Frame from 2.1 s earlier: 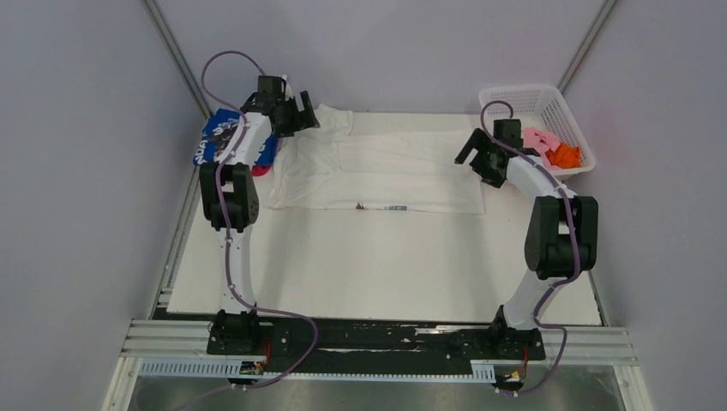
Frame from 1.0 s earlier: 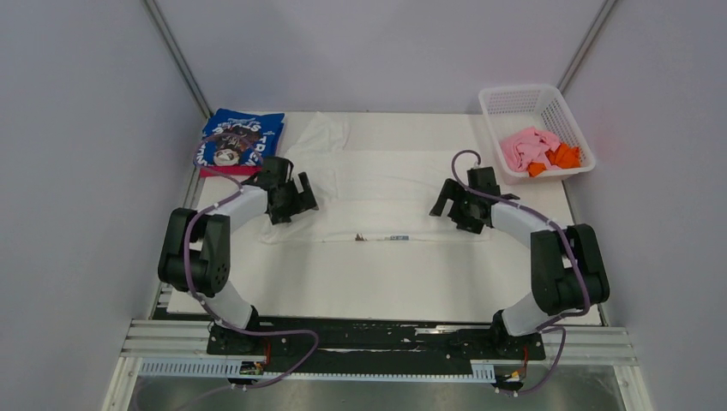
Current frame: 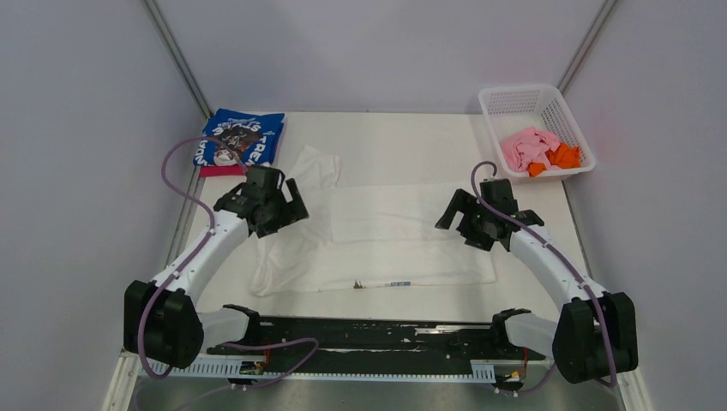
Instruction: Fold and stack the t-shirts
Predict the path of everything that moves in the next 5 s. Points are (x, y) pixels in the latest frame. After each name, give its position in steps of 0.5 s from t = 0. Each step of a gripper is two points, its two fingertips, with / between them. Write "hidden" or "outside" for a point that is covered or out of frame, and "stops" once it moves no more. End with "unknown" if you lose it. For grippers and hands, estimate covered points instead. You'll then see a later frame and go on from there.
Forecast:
robot's left gripper: (278, 229)/(306, 216) (288, 148)/(316, 141) (292, 151)/(316, 147) (302, 148)/(317, 146) (313, 151)/(315, 151) (316, 159)/(316, 159) (319, 156)/(319, 156) (320, 160)/(320, 160) (321, 166)/(321, 166) (318, 174)/(318, 174) (310, 195)/(310, 195)
robot's right gripper: (437, 226)/(464, 241) (446, 188)/(473, 204) (444, 190)/(472, 204) (444, 188)/(472, 202) (445, 188)/(472, 202) (450, 188)/(479, 202) (458, 170)/(483, 181) (464, 180)/(480, 187) (465, 179)/(477, 184) (470, 183)/(471, 183) (473, 192)/(473, 192)

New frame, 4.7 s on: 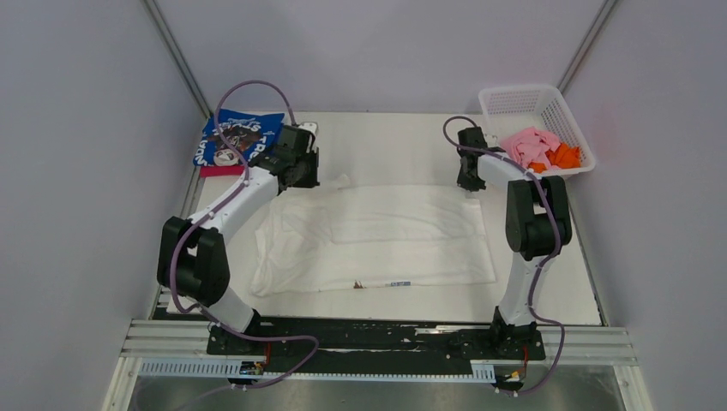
white t-shirt with brown and blue brushstroke print: (373, 237) (374, 243) (374, 248) (374, 251) (374, 252) (372, 239) (388, 213) stops
robot's left gripper: (315, 182)/(315, 182) (305, 204)/(305, 204) (298, 227)/(298, 227) (296, 268)/(297, 268) (283, 267)/(315, 259) (300, 232)/(325, 217) (332, 154)/(353, 141) (390, 130)/(404, 119) (388, 128)/(405, 120) (388, 105)/(409, 100) (329, 259)/(357, 260)
robot's right gripper: (470, 189)/(471, 189) (476, 195)/(477, 195) (479, 195)/(480, 195) (484, 214)/(487, 215) (479, 217)/(509, 235) (433, 210)/(461, 220) (424, 230)/(452, 239) (381, 291)/(405, 281) (386, 305)/(408, 291) (406, 254)/(435, 256) (410, 291)/(430, 294)

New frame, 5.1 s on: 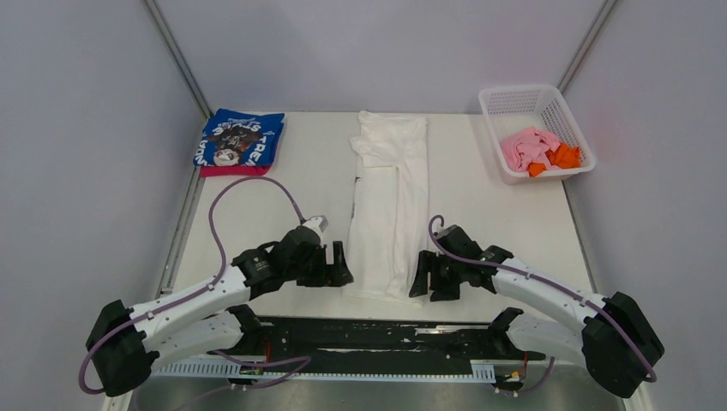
white t-shirt with brown and blue brushstroke print: (389, 209) (389, 209) (389, 209) (390, 209) (390, 187) (390, 179) (391, 177) (391, 176) (391, 176) (390, 177) (388, 183)
robot's left gripper: (325, 278)/(352, 278) (336, 292)/(355, 291) (348, 293)/(348, 293) (357, 285)/(357, 285) (361, 211)/(361, 211) (360, 181)/(360, 181) (359, 178)/(362, 177) (342, 182)/(367, 174) (339, 226)/(359, 221) (354, 227)/(355, 227) (351, 248)/(351, 248)
robot's right gripper: (411, 295)/(429, 299) (415, 302)/(420, 304) (419, 305)/(419, 305) (416, 293)/(416, 294) (420, 218)/(420, 219) (420, 185)/(420, 186) (421, 178)/(423, 179) (417, 181)/(439, 193) (418, 221)/(433, 230) (424, 232)/(427, 235) (422, 253)/(423, 253)

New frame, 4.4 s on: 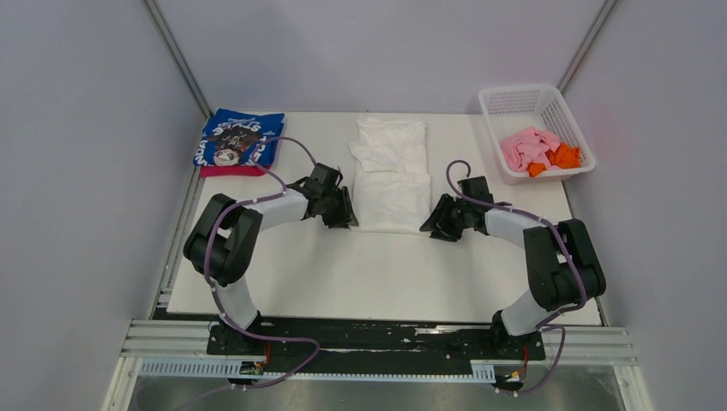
white t-shirt with brown and blue brushstroke print: (391, 176) (389, 181) (387, 187) (385, 191) (384, 188) (383, 184) (383, 183) (382, 185) (382, 194) (383, 216) (384, 228)
robot's left gripper: (350, 226)/(358, 224) (354, 237)/(354, 237) (349, 251)/(349, 251) (348, 191)/(348, 191) (347, 159)/(347, 159) (348, 154)/(354, 152) (345, 152)/(368, 142) (359, 153)/(380, 143) (356, 175)/(377, 165) (344, 189)/(372, 183) (332, 223)/(360, 218)
robot's right gripper: (421, 229)/(430, 235) (424, 245)/(424, 246) (422, 257)/(422, 257) (427, 188)/(427, 188) (426, 158)/(426, 158) (422, 154)/(426, 157) (416, 146)/(435, 158) (403, 139)/(418, 153) (402, 161)/(417, 176) (409, 180)/(430, 193) (445, 198)/(471, 214)

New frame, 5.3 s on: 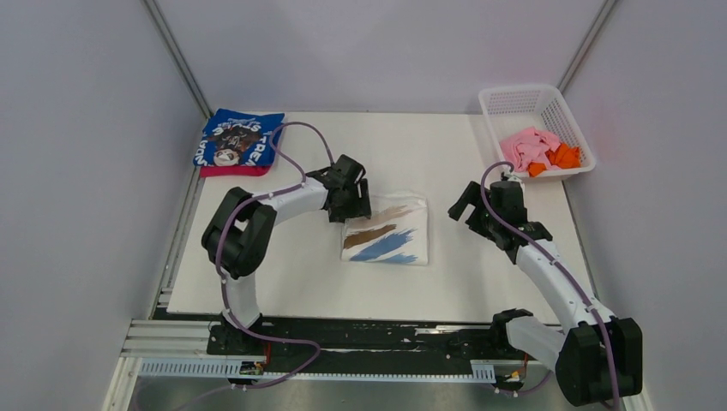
white t-shirt with brown and blue brushstroke print: (384, 228) (369, 215) (326, 185) (282, 139) (265, 121) (254, 123) (244, 132) (238, 138) stops
robot's left gripper: (348, 222)/(370, 218) (365, 211)/(365, 211) (307, 164)/(307, 164) (269, 114)/(269, 114) (261, 100)/(261, 100) (246, 95)/(246, 95) (226, 115)/(226, 115) (191, 114)/(220, 121) (205, 121)/(234, 122) (274, 148)/(303, 143) (308, 224)/(335, 221)
robot's right gripper: (450, 211)/(478, 226) (457, 211)/(486, 227) (465, 211)/(495, 227) (468, 217)/(498, 232) (468, 217)/(499, 232) (469, 219)/(499, 233) (468, 215)/(499, 229) (468, 212)/(499, 227) (467, 209)/(497, 225) (459, 216)/(488, 231) (451, 226)/(479, 239)

